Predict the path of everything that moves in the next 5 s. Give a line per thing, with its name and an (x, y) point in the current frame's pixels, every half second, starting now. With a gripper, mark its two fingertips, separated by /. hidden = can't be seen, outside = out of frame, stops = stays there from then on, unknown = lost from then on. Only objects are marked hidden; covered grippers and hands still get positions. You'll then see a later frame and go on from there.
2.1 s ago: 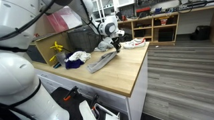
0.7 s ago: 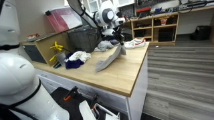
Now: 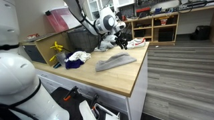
gripper: (126, 49)/(123, 48) (121, 49)/(115, 48) (109, 54)/(104, 51) (103, 59)/(98, 55) (100, 64)/(96, 60) (99, 64)/(97, 63) (98, 63)/(98, 63) (96, 61)/(96, 61) (93, 59)/(93, 59) (94, 61)/(91, 59) (102, 60)/(95, 57)

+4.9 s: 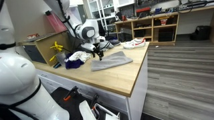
grey cloth: (111, 61) (111, 61) (111, 61) (110, 62) (106, 64) (104, 65) stops
gripper: (101, 60)/(95, 57) (100, 63)/(96, 61) (98, 66)/(97, 66) (99, 67)/(99, 67) (94, 69)/(94, 69) (90, 72)/(89, 71) (101, 64)/(96, 62) (110, 58)/(103, 56) (116, 58)/(109, 55) (123, 60)/(115, 57) (124, 60)/(116, 57)

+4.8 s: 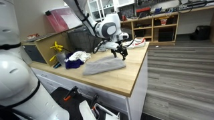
gripper: (124, 59)/(116, 57) (125, 61)/(117, 59) (126, 64)/(118, 61) (129, 59)/(120, 58) (128, 59)/(119, 59) (129, 61)/(120, 61) (122, 61)/(114, 59) (118, 62)/(114, 61) (119, 60)/(118, 60) (120, 54)/(119, 54) (112, 53)/(111, 53)

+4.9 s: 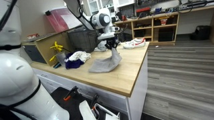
grey cloth: (107, 63) (104, 63) (101, 64) (99, 64) (98, 65) stops
gripper: (114, 53)/(114, 53) (106, 53)/(105, 53) (100, 55)/(99, 55) (93, 60)/(93, 60) (94, 62)/(90, 63) (98, 55)/(91, 56) (101, 54)/(94, 55) (102, 62)/(96, 61) (103, 66)/(100, 65) (100, 65)/(99, 65) (89, 65)/(89, 65)

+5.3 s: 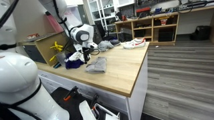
gripper: (86, 64)/(86, 64) (96, 63)/(96, 63) (95, 67)/(95, 67) (82, 68)/(82, 68) (87, 65)/(87, 65) (95, 63)/(95, 63) (98, 61)/(95, 59) (99, 63)/(95, 61) (96, 62)/(96, 62) (96, 59)/(96, 59) (93, 52)/(93, 52)

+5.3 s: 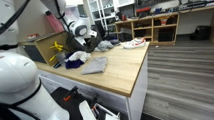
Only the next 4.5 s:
gripper: (91, 51)/(89, 49) (95, 50)/(90, 46) (98, 55)/(92, 50) (99, 59)/(92, 55) (102, 65)/(94, 61) (104, 70)/(96, 66) (106, 73)/(98, 68) (106, 73)/(98, 68) (103, 72)/(98, 69) (100, 70)/(99, 70)

